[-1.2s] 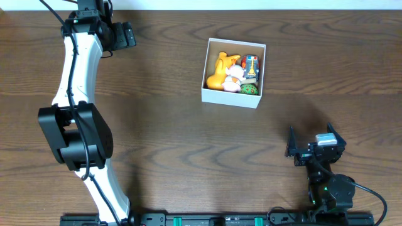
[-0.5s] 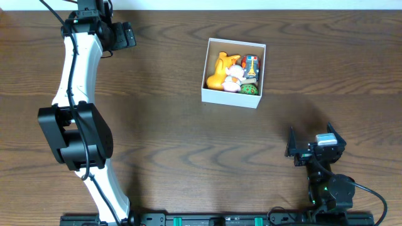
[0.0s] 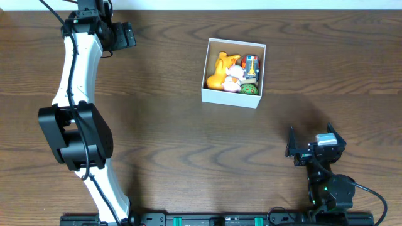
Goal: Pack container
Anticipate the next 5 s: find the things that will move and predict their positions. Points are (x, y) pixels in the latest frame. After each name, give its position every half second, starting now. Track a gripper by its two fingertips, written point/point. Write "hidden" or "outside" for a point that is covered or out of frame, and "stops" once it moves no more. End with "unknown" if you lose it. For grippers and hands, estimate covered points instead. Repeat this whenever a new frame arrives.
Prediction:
robot's left gripper: (101, 46)/(130, 39) (101, 46)/(130, 39) (98, 43)/(127, 36) (60, 16)/(102, 7) (37, 35)/(87, 24) (41, 76)/(90, 66) (55, 111)/(100, 103) (61, 112)/(104, 104) (76, 114)/(114, 107) (84, 123)/(120, 117) (87, 124)/(121, 118)

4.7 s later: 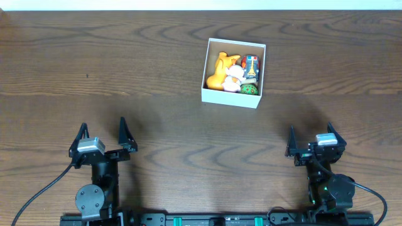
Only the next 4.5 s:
robot's left gripper: (86, 124)/(121, 118) (89, 126)/(124, 120) (93, 128)/(126, 122) (94, 132)/(127, 126) stops

